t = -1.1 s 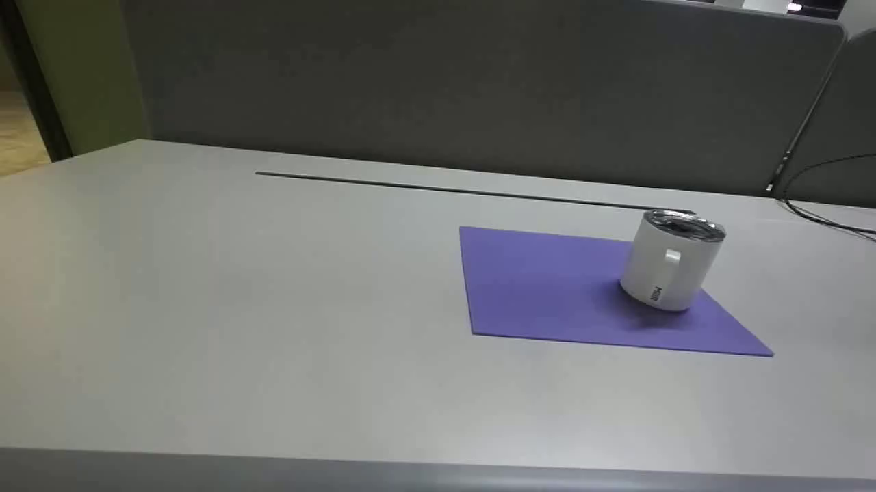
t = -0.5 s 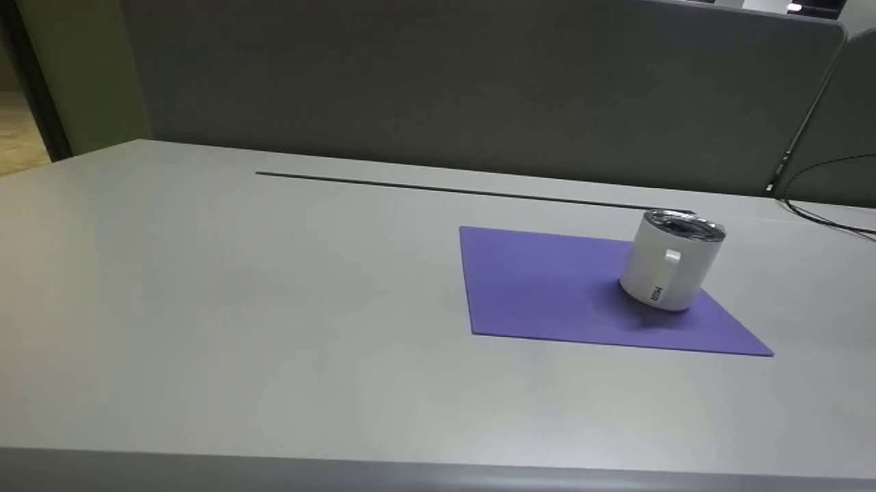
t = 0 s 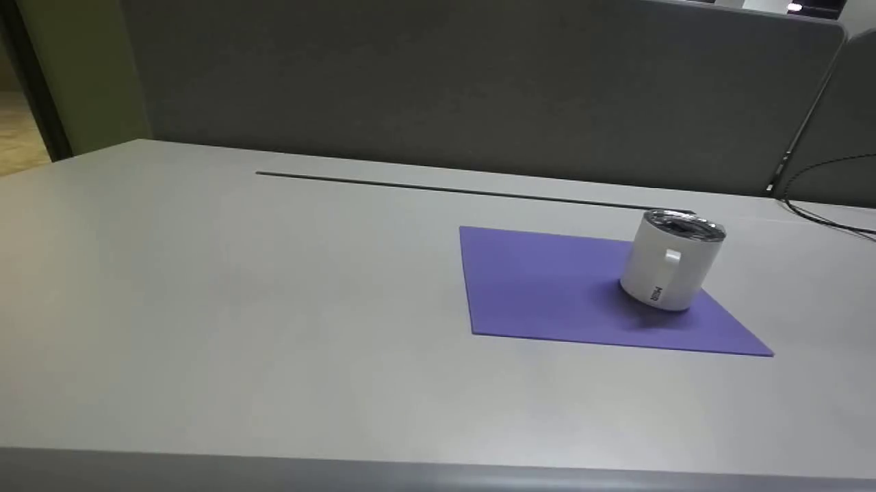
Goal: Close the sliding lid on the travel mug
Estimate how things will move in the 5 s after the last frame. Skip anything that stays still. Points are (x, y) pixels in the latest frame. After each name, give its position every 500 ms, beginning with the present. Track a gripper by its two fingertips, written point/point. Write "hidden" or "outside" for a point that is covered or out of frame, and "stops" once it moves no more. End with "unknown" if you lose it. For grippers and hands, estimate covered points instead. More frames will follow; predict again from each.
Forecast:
black robot gripper: outside outside (823, 113)/(875, 124) (809, 131)/(860, 141) (778, 163)/(812, 169) (747, 194)/(764, 198) (723, 214)/(730, 215) (711, 216)/(717, 217) (698, 217)/(705, 219) (681, 226)/(688, 228) (675, 228)/(682, 229)

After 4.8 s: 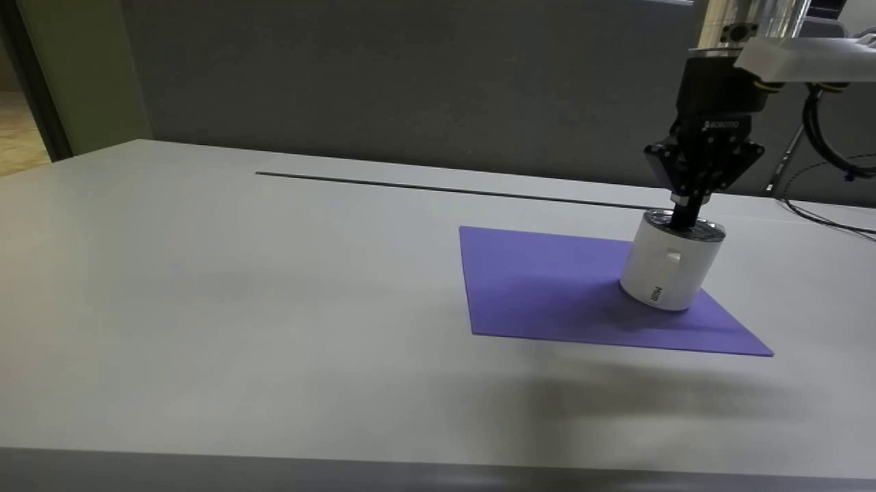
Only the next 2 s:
black robot gripper: (677, 228)/(684, 230) (671, 227)/(678, 228) (681, 191)/(688, 192) (684, 155)/(717, 161) (686, 119)/(749, 130)

